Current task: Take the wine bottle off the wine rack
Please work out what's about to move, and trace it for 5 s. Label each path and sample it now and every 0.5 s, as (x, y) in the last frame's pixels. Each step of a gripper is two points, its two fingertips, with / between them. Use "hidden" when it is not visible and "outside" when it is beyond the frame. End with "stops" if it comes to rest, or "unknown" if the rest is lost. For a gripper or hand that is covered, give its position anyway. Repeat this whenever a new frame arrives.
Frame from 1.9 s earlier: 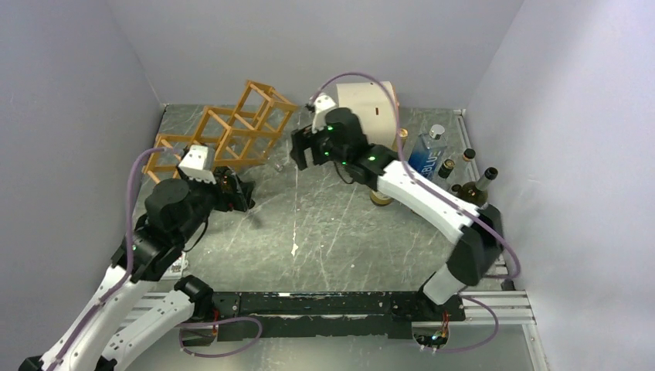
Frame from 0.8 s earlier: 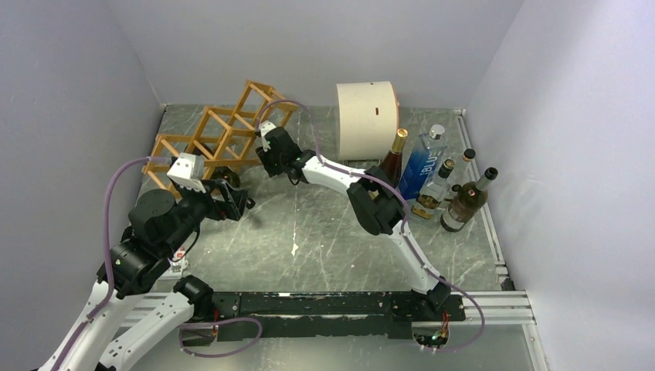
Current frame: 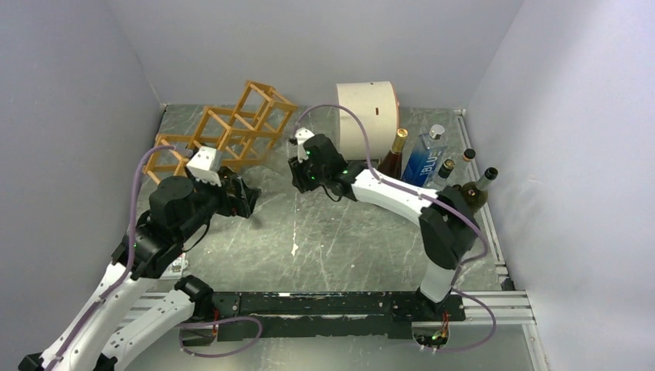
clear glass bottle: (280, 163) (295, 184) (301, 199) (297, 204) (292, 211) (288, 216) (324, 210) (373, 203) (393, 201) stops
robot's left gripper: (229, 181)/(259, 189) (267, 184)/(286, 206) (301, 207)/(309, 233) (302, 217)/(307, 233) (293, 208)/(301, 225) (290, 210)/(298, 225) (289, 201)/(303, 226) (282, 187)/(300, 212) (279, 184)/(298, 209) (277, 183)/(296, 207) (268, 178)/(290, 202)
robot's right gripper: (294, 184)/(302, 179) (320, 207)/(326, 202) (323, 223)/(328, 217) (320, 218)/(324, 212) (310, 210)/(327, 200) (299, 192)/(305, 188) (320, 188)/(327, 185) (378, 173)/(388, 171) (393, 176)/(403, 175) (395, 181)/(405, 182) (388, 165)/(419, 167)

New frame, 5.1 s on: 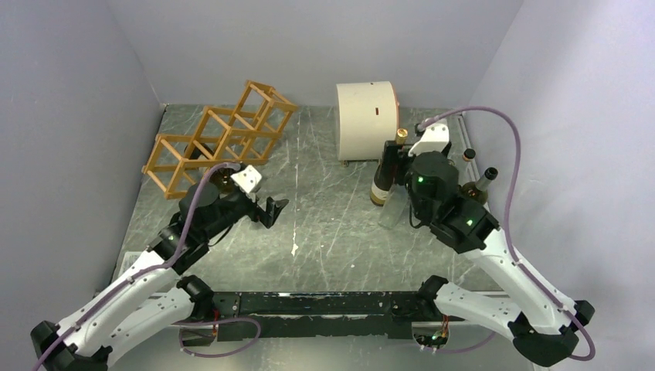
dark green wine bottle: (218, 174) (218, 174) (218, 174) (220, 176) (225, 179) (243, 188) (272, 201) (293, 213) (292, 220) (287, 220) (286, 214)
robot's left gripper: (264, 177)/(288, 200) (222, 165)/(254, 183) (191, 173)/(224, 186) (190, 176)/(224, 189) (191, 177)/(224, 190) (195, 176)/(228, 189) (245, 180)/(272, 201) (290, 204)/(295, 239) (299, 209)/(299, 239) (290, 210)/(294, 237) (283, 203)/(299, 226)
robot's right gripper: (385, 152)/(419, 152) (284, 156)/(311, 140) (227, 194)/(250, 180) (227, 202)/(242, 194) (236, 203)/(242, 200) (263, 220)/(269, 217) (298, 224)/(303, 219) (323, 240)/(328, 234) (323, 249)/(328, 243) (315, 234)/(332, 216) (323, 201)/(347, 184)

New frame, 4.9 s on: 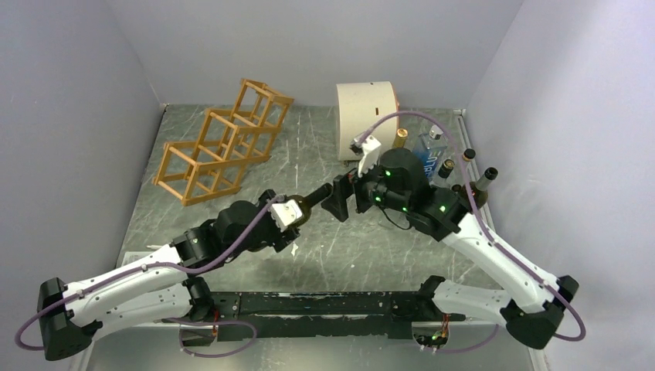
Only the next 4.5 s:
dark green wine bottle: (287, 213) (284, 220) (283, 222) (291, 220) (330, 200) (351, 191) stops
robot's left gripper: (284, 203)/(298, 227) (286, 207)/(305, 225) (288, 209)/(306, 226) (285, 204)/(309, 225) (280, 198)/(304, 217) (276, 196)/(301, 214) (274, 194)/(300, 212) (256, 179)/(286, 192) (181, 112)/(218, 114) (176, 110)/(215, 118)
robot's right gripper: (323, 203)/(347, 185) (304, 196)/(321, 183) (289, 190)/(296, 182) (292, 187)/(296, 183) (328, 172)/(336, 169) (350, 168)/(358, 165) (347, 169)/(365, 164) (342, 162)/(374, 152) (381, 117)/(419, 116) (437, 119)/(477, 127)

